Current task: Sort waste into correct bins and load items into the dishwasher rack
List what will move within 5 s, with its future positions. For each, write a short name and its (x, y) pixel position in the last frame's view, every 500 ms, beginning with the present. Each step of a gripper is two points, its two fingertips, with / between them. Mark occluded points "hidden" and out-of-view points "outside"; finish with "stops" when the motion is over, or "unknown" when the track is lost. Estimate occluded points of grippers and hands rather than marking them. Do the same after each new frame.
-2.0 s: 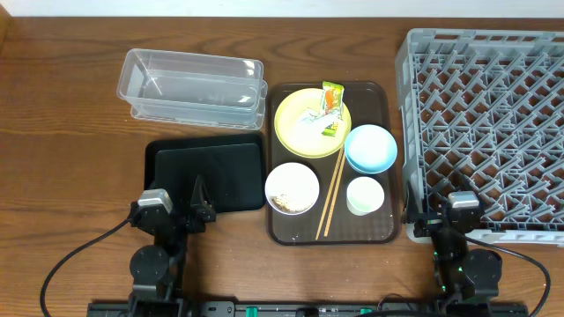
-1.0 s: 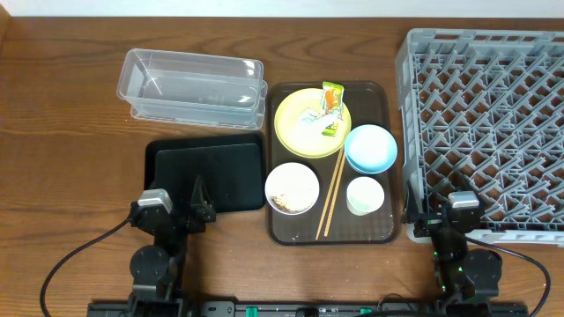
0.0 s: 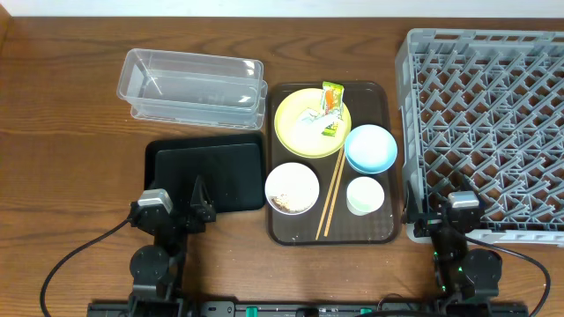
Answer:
crumpled white tissue: (314, 124) (314, 124) (314, 124) (314, 124) (314, 124) (314, 124) (314, 124) (314, 124) (272, 88) (231, 51) hidden
robot's left gripper: (157, 183)/(200, 178) (157, 183)/(200, 178) (156, 182)/(200, 177) (157, 185)/(200, 180) (160, 174)/(205, 167) (176, 135)/(221, 134) (254, 85)/(290, 104) (299, 119)/(317, 133) (308, 119)/(309, 119) (223, 67)/(228, 67) (243, 72)/(268, 78)
robot's right gripper: (409, 183)/(458, 178) (409, 183)/(458, 178) (409, 183)/(458, 178) (412, 183)/(461, 181) (426, 172)/(478, 175) (421, 166)/(471, 168) stops

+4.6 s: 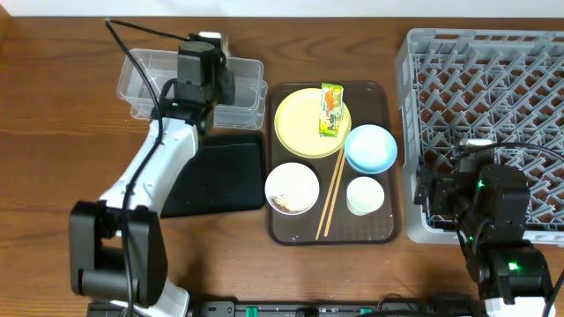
crumpled white tissue: (220, 55) hidden (212, 100) stops
yellow-green snack wrapper: (330, 110) (330, 110) (331, 111) (333, 112) (326, 107) (243, 73) (227, 86) stops
robot's left gripper: (212, 70)/(223, 71) (262, 78)/(287, 85) (315, 107)/(339, 120) (322, 116)/(340, 126) (321, 123)/(322, 123) (232, 77)/(233, 76) (202, 81)/(218, 72) (268, 142)/(300, 143) (310, 183)/(331, 190) (317, 189)/(329, 194) (322, 191)/(323, 192)

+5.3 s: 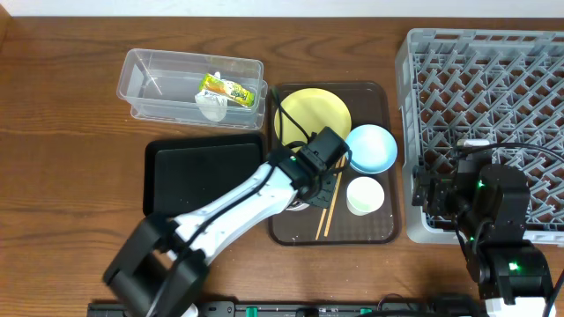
pale pink bowl: (293, 185) (250, 165) (235, 164) (228, 160) (225, 158) (224, 158) (241, 164) (270, 174) (299, 185) stops
rice leftovers: hidden (248, 173) (221, 177) (213, 181) (214, 180) (214, 179) (215, 178) stops
robot's left gripper: (318, 191)/(319, 191) (272, 160)/(273, 160) (238, 152)/(238, 152) (222, 140)/(222, 139) (213, 134)/(212, 134) (213, 134)/(212, 133) (229, 142)/(229, 141) (310, 172)/(311, 172) (318, 191)/(327, 197) (329, 155)/(347, 166) (351, 192)/(352, 193)

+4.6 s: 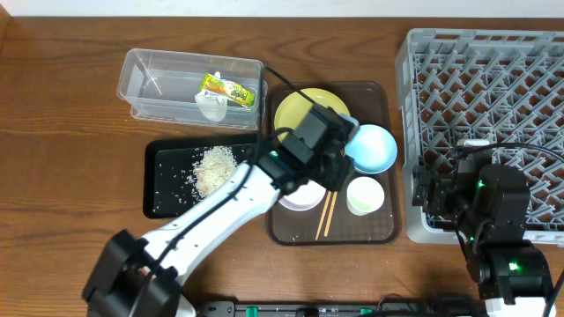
whitish plastic cup: (365, 195) (357, 196) (319, 111) (340, 117) (350, 124) (354, 124) (406, 132) (492, 146) (491, 185) (493, 186) hidden
robot's left gripper: (336, 160)/(354, 171) (350, 191)/(351, 192) (297, 100)/(297, 100) (328, 126)/(328, 126) (336, 133)/(336, 133) (324, 140)/(333, 136) (236, 128)/(261, 123) (191, 131)/(219, 122) (190, 131)/(221, 122) (189, 134)/(222, 124) (173, 148)/(208, 137)
robot's right gripper: (416, 168)/(465, 168) (415, 170)/(464, 170) (396, 163)/(440, 157) (344, 144)/(360, 116) (345, 148)/(349, 122) (345, 139)/(351, 120) (371, 136)/(390, 132) (482, 147)/(512, 157) (483, 178)/(510, 190) (473, 165)/(511, 184) (393, 132)/(424, 131)

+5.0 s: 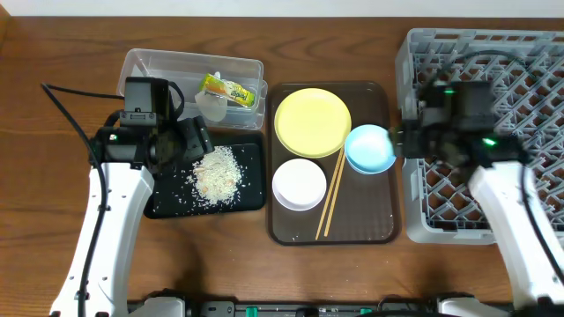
pale pink bowl: (299, 185) (299, 185) (299, 185) (299, 185) (299, 185) (299, 185) (299, 185) (299, 185) (299, 186) (376, 85) (490, 47)
light blue bowl: (370, 149) (370, 149) (368, 145) (431, 60) (469, 39) (459, 51) (443, 65) (433, 80) (430, 85) hidden (430, 85)
robot's left gripper: (172, 148)/(207, 137) (171, 148)/(206, 137) (171, 148)/(206, 137) (171, 148)/(206, 136) (171, 146)/(206, 135) (171, 146)/(206, 135) (171, 146)/(206, 135) (153, 163)/(189, 146) stops
robot's right gripper: (389, 134)/(420, 132) (376, 152)/(398, 153) (395, 146)/(395, 146) (472, 55)/(472, 55) (504, 33)/(504, 33) (469, 53)/(469, 53) (435, 89)/(452, 87) (339, 141)/(365, 135) (319, 183)/(320, 182) (398, 78)/(398, 78) (543, 42)/(543, 42)

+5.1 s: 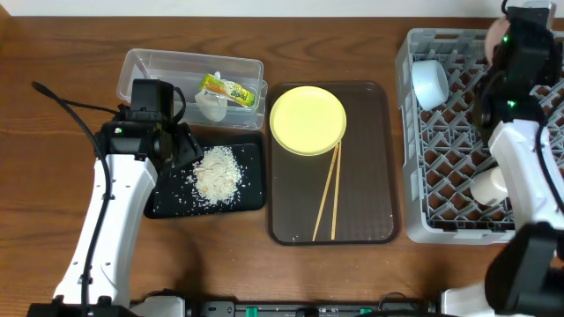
pale pink bowl: (506, 44) (527, 65) (517, 78) (499, 89) (488, 96) stops
wooden chopstick: (337, 190) (337, 190) (337, 190) (337, 190) (337, 190) (337, 190) (338, 190) (365, 184) (406, 165) (438, 150) hidden
robot's right gripper: (553, 43)/(553, 43) (544, 71)/(544, 71) (526, 71)/(526, 71) (506, 93)/(510, 93) (441, 98)/(476, 99) (342, 159)/(366, 156) (335, 195)/(344, 195) (367, 181)/(367, 181) (447, 144)/(447, 144) (431, 149)/(444, 150) (382, 124)/(399, 123)

